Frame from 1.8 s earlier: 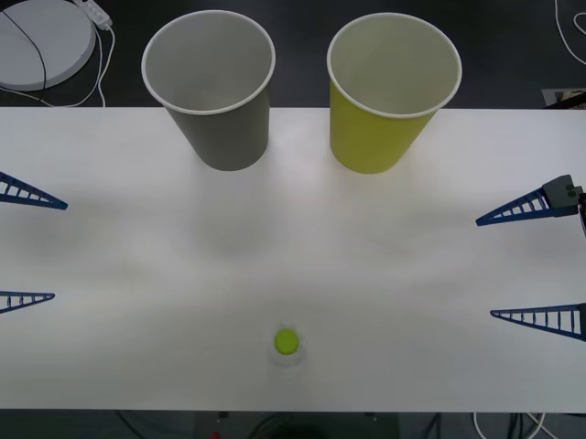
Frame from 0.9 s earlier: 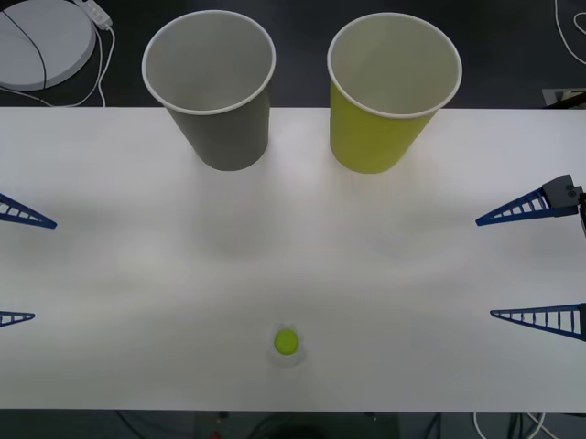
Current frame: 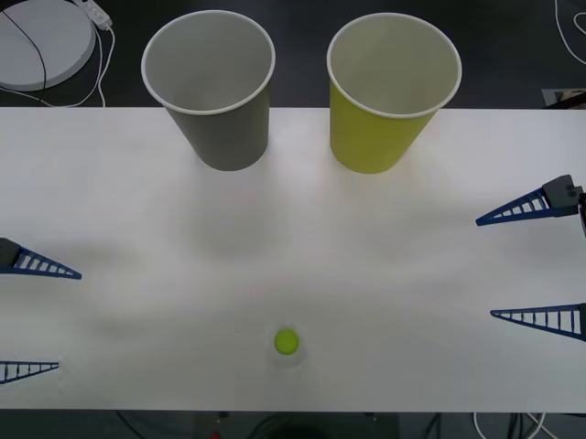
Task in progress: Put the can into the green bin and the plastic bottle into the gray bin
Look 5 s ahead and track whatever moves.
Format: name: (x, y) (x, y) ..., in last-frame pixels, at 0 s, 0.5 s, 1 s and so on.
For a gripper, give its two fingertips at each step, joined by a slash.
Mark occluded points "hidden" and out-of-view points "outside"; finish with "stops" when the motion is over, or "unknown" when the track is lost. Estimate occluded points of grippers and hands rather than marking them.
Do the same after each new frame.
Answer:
robot's left gripper: (57, 361)/(79, 280) (91, 380)/(105, 300) (139, 378)/(148, 300) (192, 381)/(195, 305) (225, 389)/(228, 314) (251, 385)/(250, 311) (272, 383)/(269, 310) (291, 384)/(287, 310) (304, 380)/(298, 307) (314, 378)/(306, 304) (318, 358)/(316, 334)

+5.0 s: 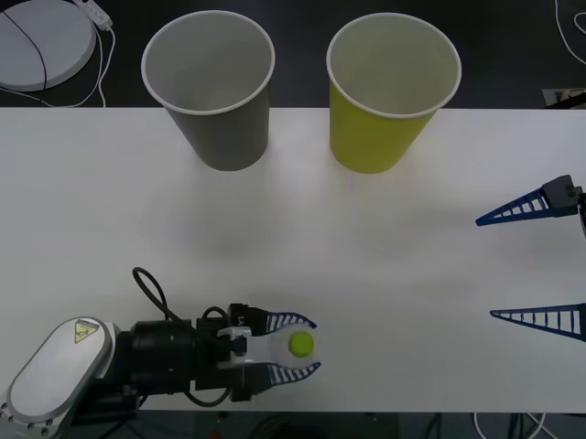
clear plastic bottle with green cap: (296, 346) (293, 341) (284, 331) (261, 322) (212, 290) (156, 255) (106, 235) (71, 220) (53, 200) (40, 179) (38, 151)
robot's left gripper: (318, 358)/(316, 334) (317, 347)/(316, 336) (307, 335)/(306, 323) (286, 325)/(284, 313) (238, 295)/(235, 283) (183, 251)/(178, 241) (132, 220)/(125, 212) (101, 200)/(93, 193) (83, 180)/(74, 172) (79, 162)/(71, 154) (75, 136)/(67, 128)

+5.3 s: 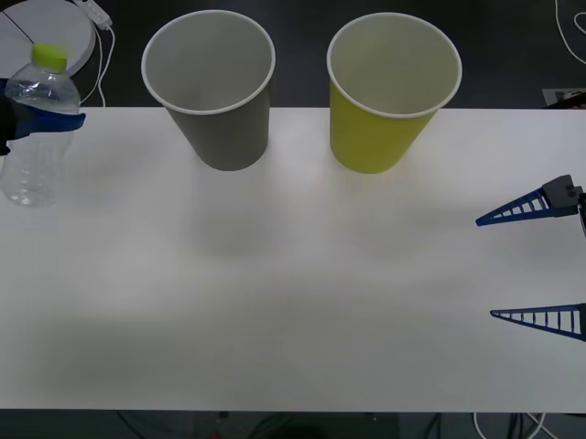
clear plastic bottle with green cap: (39, 127) (56, 88) (80, 49) (89, 28) (93, 14) (102, 1) (141, 0) (176, 0) (193, 0) (201, 0) (202, 0)
robot's left gripper: (79, 110)/(71, 102) (95, 75)/(87, 68) (115, 39)/(107, 32) (130, 33)/(124, 26) (128, 22)/(122, 13) outside outside outside (225, 1)/outside outside outside

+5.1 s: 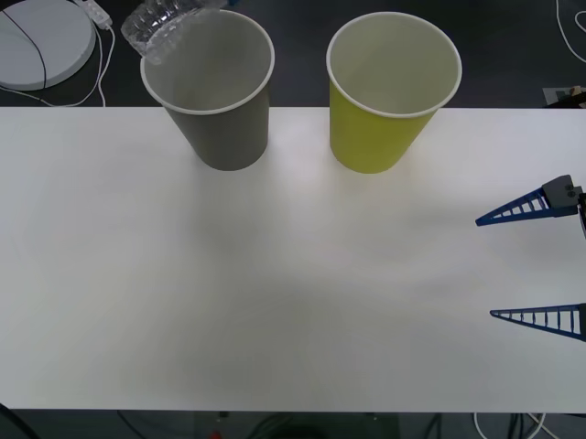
clear plastic bottle with green cap: (202, 0) (194, 98) (198, 106) stops
robot's left gripper: (232, 1)/outside (246, 14)/outside (242, 17)/outside (225, 31)/outside (192, 58)/(164, 13) (161, 94)/(138, 46) (139, 150)/(122, 95) (93, 217)/(90, 151) (68, 266)/(73, 190) (66, 304)/(78, 221) (65, 315)/(79, 230)

